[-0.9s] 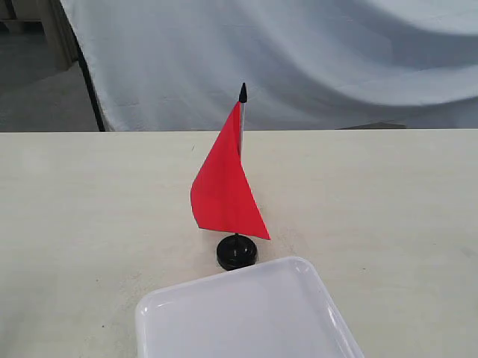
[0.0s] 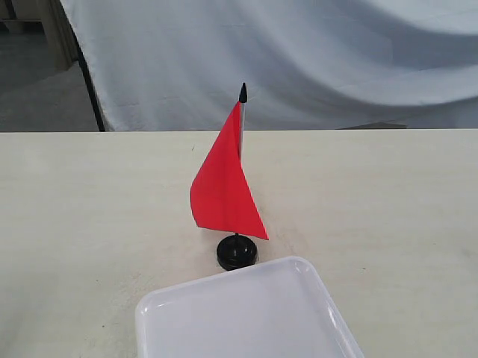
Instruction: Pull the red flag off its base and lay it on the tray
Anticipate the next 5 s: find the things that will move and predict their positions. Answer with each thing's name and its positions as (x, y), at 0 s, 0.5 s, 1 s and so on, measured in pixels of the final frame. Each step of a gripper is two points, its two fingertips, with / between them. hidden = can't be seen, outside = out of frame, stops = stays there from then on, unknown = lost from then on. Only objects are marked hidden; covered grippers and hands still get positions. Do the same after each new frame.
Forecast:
red flag with pole: (228, 183) (228, 183) (228, 183) (228, 183) (221, 182) (227, 172) (217, 158) (232, 180) (229, 247) (222, 305) (211, 315)
robot's right gripper: outside outside (359, 157)/(359, 157) (282, 227)/(288, 222) (223, 240)/(259, 201) (224, 219)/(228, 213) (231, 183)/(232, 181) (327, 184)/(327, 181) (340, 208)/(339, 205) (328, 272)/(327, 270) (305, 308)/(303, 304)

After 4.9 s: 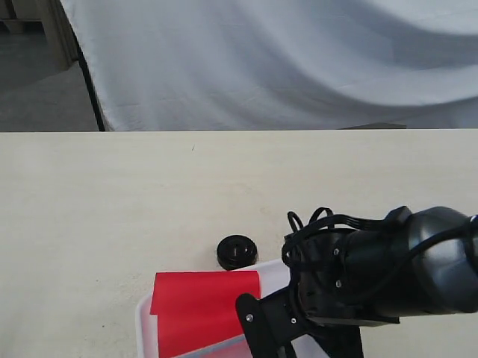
robot's right gripper: (312, 308)/(311, 306) (312, 333)/(293, 279) (289, 252)/(289, 247) (356, 196)/(356, 196) outside outside outside outside outside outside outside

